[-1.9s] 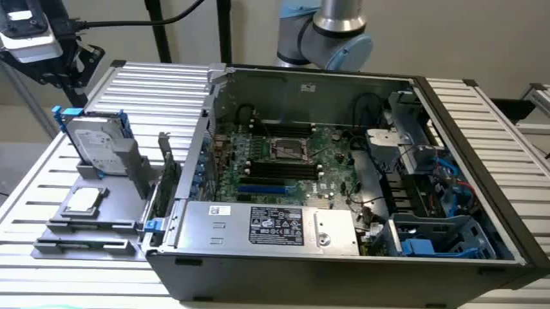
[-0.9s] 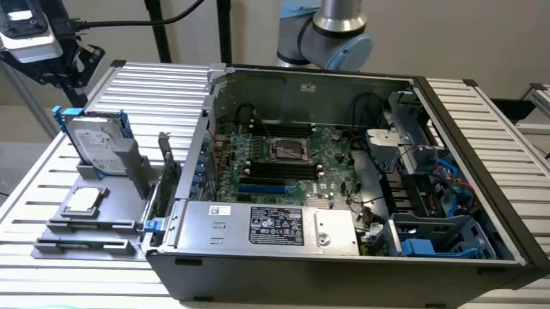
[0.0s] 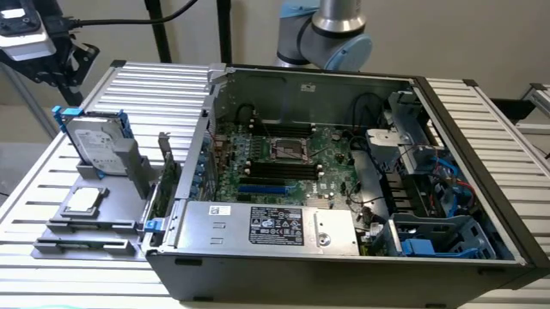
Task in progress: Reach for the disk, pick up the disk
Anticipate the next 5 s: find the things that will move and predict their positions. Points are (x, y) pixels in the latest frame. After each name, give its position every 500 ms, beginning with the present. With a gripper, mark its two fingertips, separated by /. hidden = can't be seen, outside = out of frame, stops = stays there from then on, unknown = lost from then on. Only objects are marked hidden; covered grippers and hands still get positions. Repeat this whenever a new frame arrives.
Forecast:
black robot gripper: (74, 106)/(79, 103) (67, 100)/(72, 97) (63, 96)/(68, 94) stops

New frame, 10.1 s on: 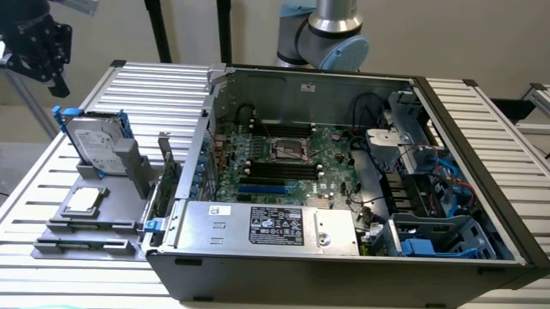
black robot gripper: (61, 97)/(64, 94) (62, 98)/(66, 95) (64, 98)/(67, 96) (66, 99)/(69, 97) (67, 100)/(70, 97) (66, 102)/(71, 96) (63, 106)/(74, 93) (62, 111)/(76, 93) (63, 115)/(79, 96) (65, 119)/(80, 100) (66, 124)/(82, 104)

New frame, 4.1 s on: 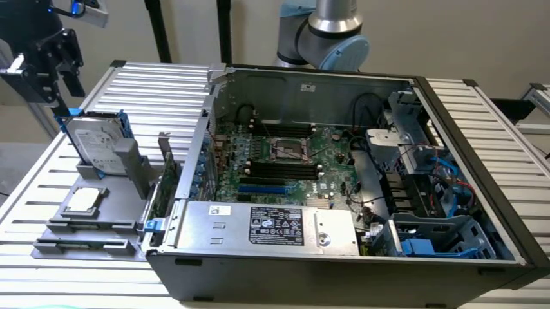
black robot gripper: (64, 116)/(79, 96) (65, 120)/(80, 100) (66, 124)/(82, 105) (68, 129)/(83, 109) (69, 132)/(85, 112) (70, 134)/(85, 114) (72, 136)/(86, 116) stops

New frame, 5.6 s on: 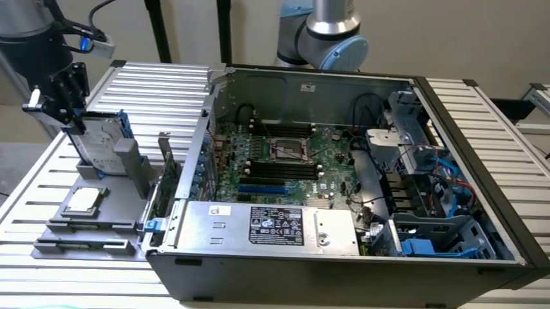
hard disk in blue caddy: (101, 143) (101, 143) (101, 143) (101, 143) (101, 143) (101, 143) (101, 143) (100, 142) (98, 137) (94, 127) (90, 118)
black robot gripper: (78, 134)/(83, 124) (78, 134)/(83, 124) (78, 134)/(83, 125) (78, 135)/(83, 125) (78, 135)/(83, 125) (77, 136)/(82, 125) (77, 136)/(82, 125) (76, 133)/(81, 123) (72, 127)/(78, 118) (66, 117)/(72, 107) (60, 106)/(66, 97)

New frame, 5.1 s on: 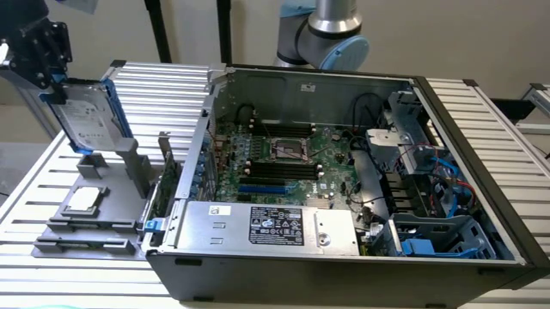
hard disk in blue caddy: (89, 116) (88, 105) (90, 95) (96, 86) (105, 77) (116, 68) (127, 58) (142, 48) (156, 41) (170, 39) (184, 37)
black robot gripper: (58, 104)/(64, 94) (56, 92)/(62, 83) (56, 81)/(62, 72) (63, 71)/(69, 63) (73, 63)/(78, 54) (85, 53)/(89, 45) (97, 43)/(102, 35) (112, 31)/(115, 23) (126, 23)/(129, 15) (141, 20)/(144, 13) (155, 18)/(158, 10)

